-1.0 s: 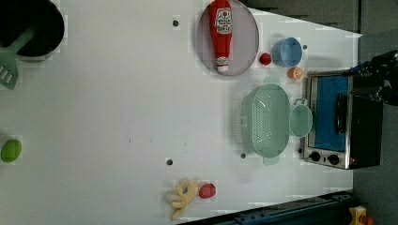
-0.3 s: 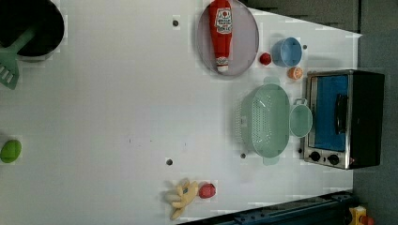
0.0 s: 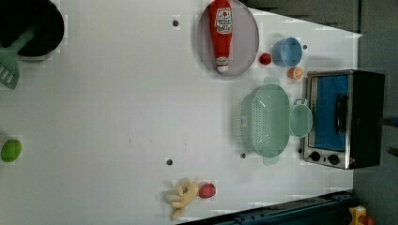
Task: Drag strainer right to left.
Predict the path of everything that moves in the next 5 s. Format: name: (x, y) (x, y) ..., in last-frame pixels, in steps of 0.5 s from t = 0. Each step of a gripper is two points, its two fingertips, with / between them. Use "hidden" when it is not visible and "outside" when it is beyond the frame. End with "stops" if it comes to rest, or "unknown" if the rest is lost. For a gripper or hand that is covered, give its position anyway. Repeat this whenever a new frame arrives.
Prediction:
green oval strainer: (266, 121) (266, 121) (266, 121) (264, 121) (259, 122) (251, 121) (238, 121) (222, 120) (206, 119) (187, 124) (178, 120)
black robot gripper: (384, 121)/(389, 150) (289, 115)/(302, 139) (266, 106)/(274, 131) (257, 103)/(260, 128) (248, 108)/(250, 131) (240, 108)/(242, 131) (226, 108)/(229, 132) (208, 108)/(212, 133) (190, 107)/(196, 133) (168, 109)/(174, 138) (157, 106)/(162, 135)

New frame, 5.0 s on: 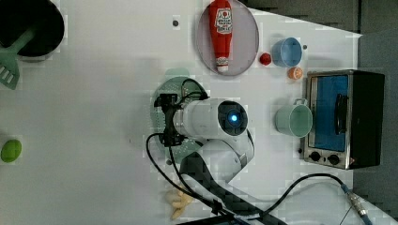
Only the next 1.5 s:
green oval strainer: (178, 119) (171, 119) (164, 122) (158, 124)
black robot gripper: (157, 106)/(161, 135) (154, 107)/(160, 137) (152, 110)/(161, 141) (151, 114)/(162, 145)

